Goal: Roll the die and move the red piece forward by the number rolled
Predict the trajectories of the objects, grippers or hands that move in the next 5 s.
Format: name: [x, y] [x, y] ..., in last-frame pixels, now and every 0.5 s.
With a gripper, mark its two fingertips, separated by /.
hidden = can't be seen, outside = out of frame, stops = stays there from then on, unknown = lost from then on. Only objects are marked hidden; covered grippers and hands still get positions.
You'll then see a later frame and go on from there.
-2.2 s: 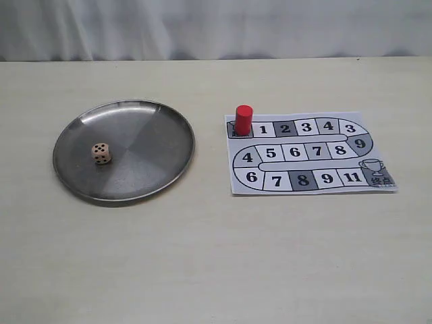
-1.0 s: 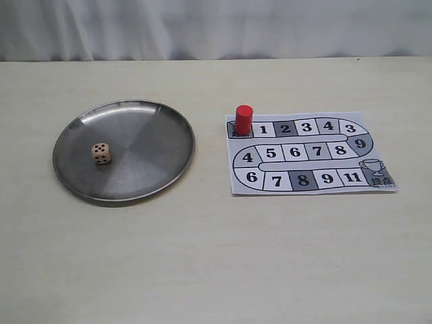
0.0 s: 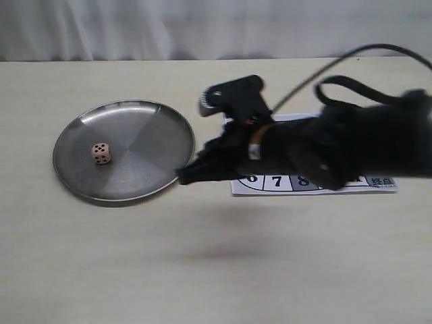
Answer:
wooden die: [101, 153] hidden hidden hidden [321, 109] [342, 133] [377, 174] [410, 207] [411, 209] stops
robot's right gripper: [185, 156]/[198, 151] [70, 149]/[109, 133] [68, 157]/[96, 144] [97, 94]/[120, 77] [258, 41]/[285, 30] [306, 124]/[330, 121] [296, 107]/[340, 104] [394, 59]/[397, 58] outside outside outside

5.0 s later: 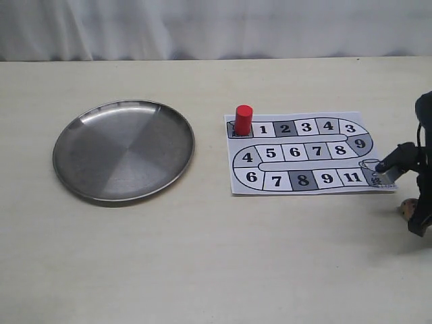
red cylinder piece: [244, 120] [244, 120] [244, 120] [244, 120] [244, 120] [244, 120] [244, 117] [254, 109] [268, 111] [269, 95] [277, 94]
robot's right gripper: outside outside [426, 202]/[428, 201] [339, 71]/[342, 71] [223, 99]/[262, 84] [207, 105]/[245, 87] [220, 110]/[236, 102] [220, 69]/[239, 61] [241, 109]/[258, 102] [242, 99]/[259, 92] [258, 50]/[278, 44]

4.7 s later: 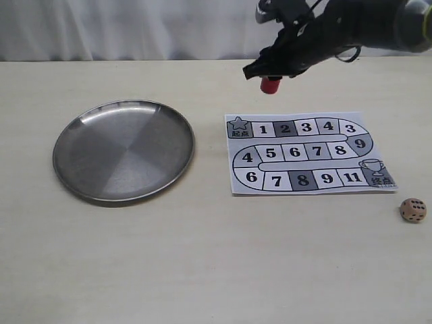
red cylinder piece: [271, 79] [281, 105] [286, 120] [290, 120] [299, 121] [308, 122] [309, 118] [323, 94] [333, 102] [336, 115] [353, 78]
robot's right gripper: [244, 64]/[262, 57] [263, 82]/[281, 75] [261, 110]/[278, 104] [262, 105]/[279, 99] [276, 42]/[296, 36] [283, 112]/[300, 107] [282, 110]/[300, 105] [292, 50]/[313, 45] [309, 110]/[327, 107] [308, 108]/[327, 105] [326, 47]/[348, 43]

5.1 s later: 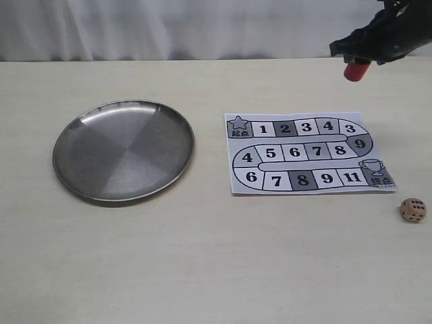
red cylinder piece: [358, 67] [355, 124] [354, 121] [376, 84] [374, 102] [365, 134] stops
robot's right gripper: [330, 47]/[352, 43] [331, 108]/[350, 106] [330, 107]/[349, 104] [345, 70]/[367, 67] [347, 93]/[368, 89] [339, 122]/[358, 118] [333, 118]/[367, 114] outside outside outside outside

